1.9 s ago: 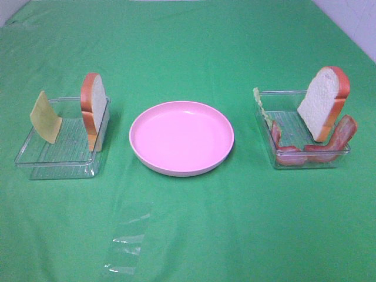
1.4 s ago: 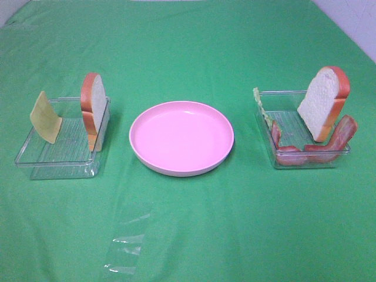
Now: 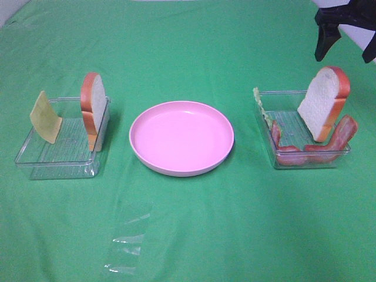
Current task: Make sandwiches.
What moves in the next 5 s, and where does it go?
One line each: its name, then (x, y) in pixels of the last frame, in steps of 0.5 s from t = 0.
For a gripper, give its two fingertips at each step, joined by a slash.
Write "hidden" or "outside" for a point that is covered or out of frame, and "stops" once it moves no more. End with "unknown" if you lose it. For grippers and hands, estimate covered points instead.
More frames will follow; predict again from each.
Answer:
white bread slice: (324, 104) (324, 104) (324, 104) (324, 104) (323, 105) (325, 71) (296, 51) (218, 63) (173, 87) (170, 111) (170, 126)
black robot gripper: (318, 61)/(367, 62) (315, 85)/(359, 88) (318, 94)/(350, 90) (319, 94)/(349, 89) (321, 93)/(344, 86) (324, 58)/(346, 51) (297, 36)/(316, 33) (219, 49)/(236, 50) (174, 74)/(190, 76) (172, 98)/(188, 101) (172, 111)/(191, 116)

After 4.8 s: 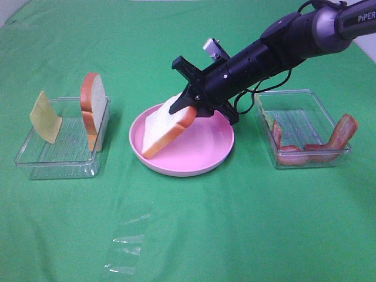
white bread slice: (168, 125) (172, 127) (176, 130) (182, 139) stops
black robot gripper: (170, 113)/(186, 116) (173, 109)/(199, 117) (176, 105)/(211, 119) (228, 85)/(270, 86) (250, 80)/(295, 73) (237, 94)/(277, 87) (238, 101)/(277, 93) (243, 102)/(273, 96) (249, 103)/(268, 98) (255, 104)/(265, 100) (258, 96)/(264, 92)

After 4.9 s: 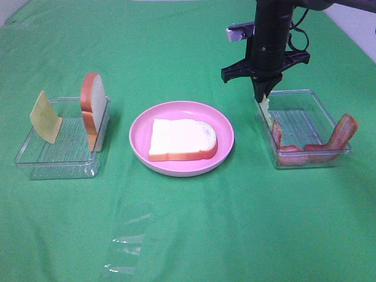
lettuce leaf: (266, 110) (252, 70) (204, 86) (153, 105) (168, 123) (183, 128) (185, 131) stops
black robot gripper: (259, 102)/(265, 99) (251, 55)/(258, 52) (207, 69)/(214, 68) (161, 87)/(167, 89) (179, 108)/(184, 108) (184, 109)/(201, 110) (232, 87)/(266, 90) (283, 64)/(334, 69) (319, 108)/(371, 112) (320, 123)/(369, 126) (323, 130)/(362, 133)

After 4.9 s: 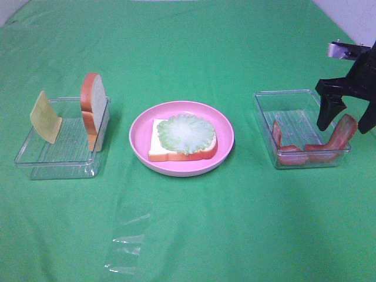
dark red bacon strip: (335, 143) (335, 143) (335, 142) (342, 120) (304, 71) (215, 47) (136, 93) (148, 118) (165, 124) (178, 126) (185, 129)
black robot gripper: (322, 130)/(363, 133) (332, 132)/(356, 134) (343, 133)/(351, 135) (350, 107)/(354, 109) (311, 49)/(315, 51) (222, 23)/(226, 25) (142, 74)/(146, 77) (152, 105)/(156, 107) (170, 111)/(177, 111) (186, 115)/(197, 111) (176, 131)/(224, 118)

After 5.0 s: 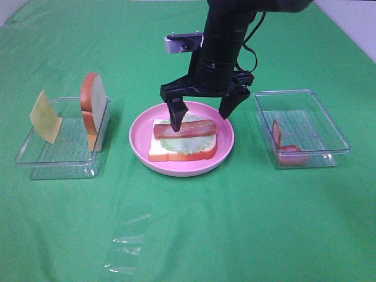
pink bacon strip: (284, 149) (284, 149) (284, 149) (284, 149) (284, 149) (284, 149) (284, 149) (286, 146) (235, 97) (179, 93) (151, 125)
black robot gripper: (176, 131)/(224, 118) (219, 106)/(271, 99) (241, 124)/(295, 118) (252, 135)/(303, 130) (255, 137)/(296, 133) (266, 138)/(286, 136) (270, 139)/(284, 137) (277, 132)/(284, 129) (238, 80)/(245, 79) (185, 75)/(191, 76) (153, 106)/(159, 107)

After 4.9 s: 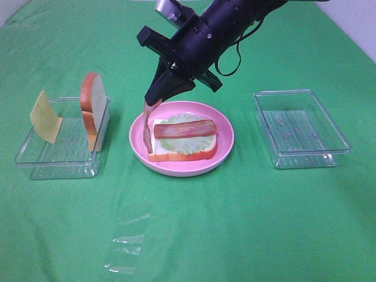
pink bacon strip: (147, 123) (161, 128) (176, 128) (186, 131) (189, 135) stops
black robot gripper: (147, 103)/(153, 105) (170, 114)/(176, 115) (192, 115)/(197, 116) (196, 112)/(209, 111) (191, 102)/(228, 96) (261, 90)/(311, 88) (310, 82)/(364, 83) (351, 107)/(375, 110) outside outside outside

